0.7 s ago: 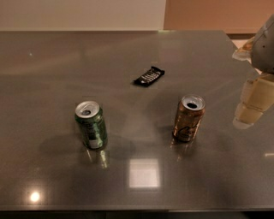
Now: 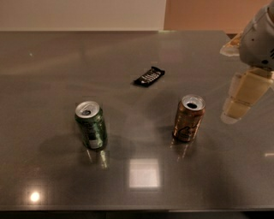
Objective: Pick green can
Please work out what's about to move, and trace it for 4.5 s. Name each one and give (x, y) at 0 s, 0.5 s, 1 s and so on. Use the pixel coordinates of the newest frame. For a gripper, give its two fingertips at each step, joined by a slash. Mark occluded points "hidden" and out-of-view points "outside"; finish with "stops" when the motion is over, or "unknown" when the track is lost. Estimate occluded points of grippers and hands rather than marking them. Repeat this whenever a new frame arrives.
green soda can: (91, 125) (91, 125) (91, 125) (91, 125) (91, 125) (91, 125) (91, 125) (91, 121) (90, 118) (89, 115)
robot gripper: (228, 121)/(222, 52) (197, 118)/(189, 49) (165, 123)/(156, 53) (134, 129)/(128, 61) (104, 133)/(107, 67) (93, 138)/(95, 76) (88, 143)/(89, 85) (88, 137)/(89, 89) (88, 130)/(89, 94) (88, 125)/(89, 97)

